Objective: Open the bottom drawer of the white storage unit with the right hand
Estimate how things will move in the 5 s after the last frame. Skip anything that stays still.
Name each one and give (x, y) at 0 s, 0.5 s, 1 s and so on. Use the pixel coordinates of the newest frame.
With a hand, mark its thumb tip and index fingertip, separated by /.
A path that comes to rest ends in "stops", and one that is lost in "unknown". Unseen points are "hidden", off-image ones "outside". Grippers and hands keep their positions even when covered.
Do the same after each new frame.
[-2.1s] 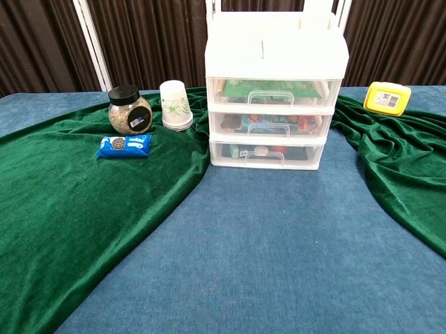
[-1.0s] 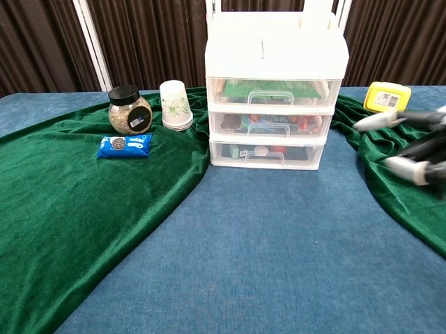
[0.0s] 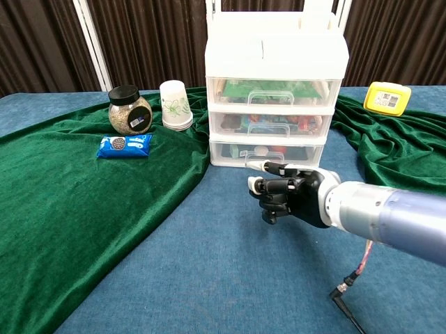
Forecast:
white storage unit: (272, 87) (272, 87) (271, 87) (270, 87) (266, 88) (265, 91) stops
clear plastic drawer with markers: (266, 152) (266, 152) (265, 152) (264, 152) (260, 155) (259, 161) stops
right robot hand: (250, 179)/(246, 164) (253, 175)/(255, 159) (252, 173)/(253, 159) (249, 171)/(247, 159) (246, 175)/(242, 163) (249, 184)/(243, 170) (261, 187)/(256, 168) (289, 159)/(282, 130) (303, 170)/(286, 147) (310, 178)/(292, 152) (306, 181)/(289, 155)

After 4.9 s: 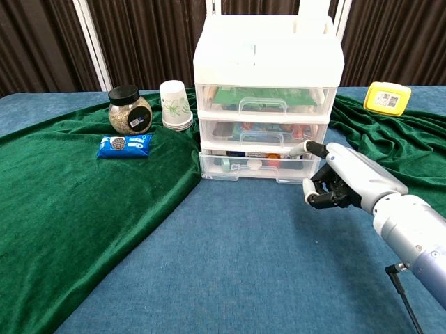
clear plastic drawer with markers: (259, 164) (259, 164) (259, 164) (259, 169) (261, 177) (263, 180) (263, 180) (263, 180) (263, 181) (265, 186) (265, 187)
right robot hand: (307, 180)/(290, 154) (302, 184)/(286, 157) (296, 183)/(280, 159) (292, 180)/(276, 170) (301, 186)/(286, 180) (317, 193)/(299, 189) (314, 189)/(293, 177) (310, 189)/(289, 173) (311, 195)/(291, 183) (313, 200)/(296, 196) (317, 193)/(297, 156)

